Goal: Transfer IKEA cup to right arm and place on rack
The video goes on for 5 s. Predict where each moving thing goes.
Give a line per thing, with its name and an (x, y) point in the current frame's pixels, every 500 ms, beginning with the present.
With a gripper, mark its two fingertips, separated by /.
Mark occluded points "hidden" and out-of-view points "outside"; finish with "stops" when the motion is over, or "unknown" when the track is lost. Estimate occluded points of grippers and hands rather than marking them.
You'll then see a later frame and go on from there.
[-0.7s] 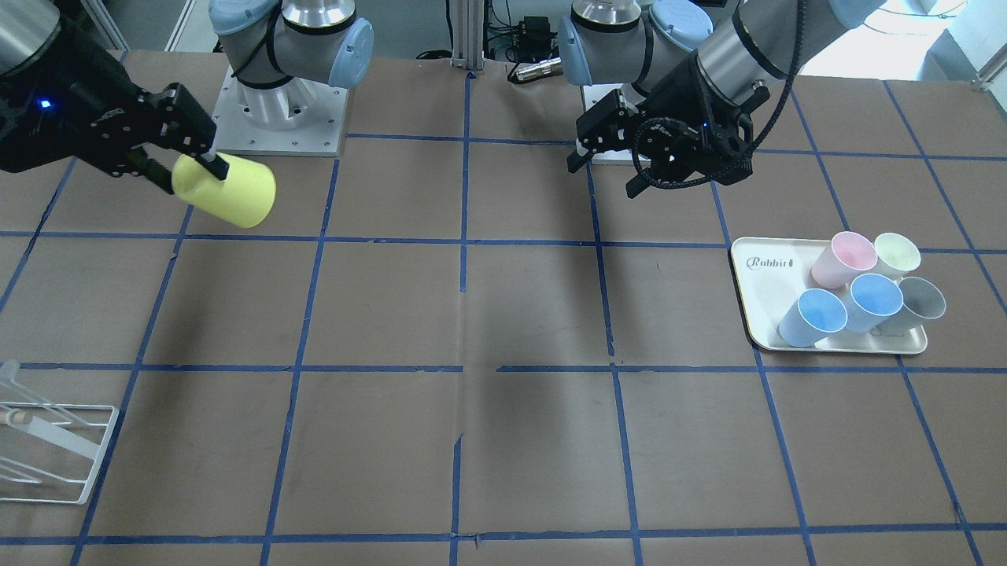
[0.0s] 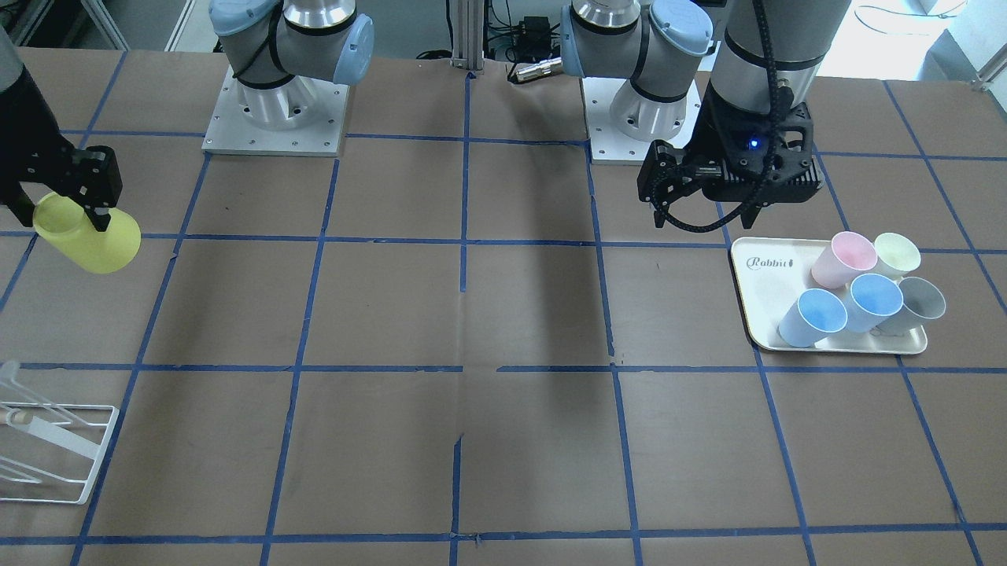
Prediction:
yellow plastic cup: (87, 234) (73, 251) (53, 274) (16, 308) (6, 331) (10, 347) (15, 362) (21, 370) (27, 376) stops
robot's left gripper: (741, 223)/(661, 223) (743, 223)/(663, 223) (736, 224)/(658, 223) (721, 227)/(644, 224) (718, 229)/(642, 226) (718, 230)/(642, 226) (719, 231)/(642, 227) (719, 230)/(643, 227) (720, 230)/(643, 227) (726, 227)/(649, 225) (730, 221)/(652, 218)
robot's right gripper: (101, 225)/(37, 221) (97, 231)/(33, 227) (62, 263)/outside (12, 298)/outside outside outside (10, 359)/outside (26, 359)/outside (24, 342)/outside (69, 272)/outside (173, 190)/(85, 192)

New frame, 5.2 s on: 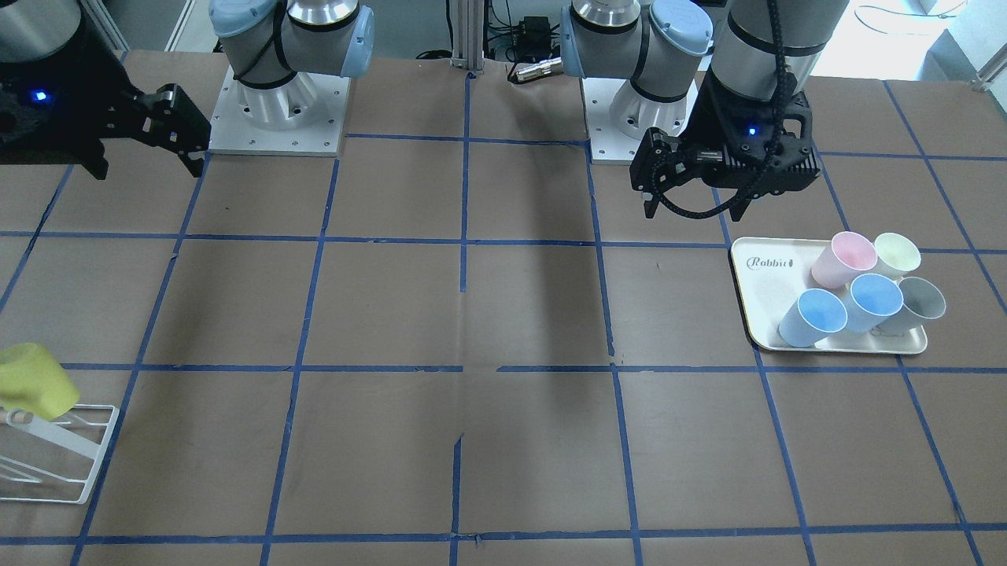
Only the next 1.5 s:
robot's right gripper: (196, 172)/(108, 174) (243, 169)/(158, 169) (252, 186)/(166, 186) (247, 193)/(159, 193)

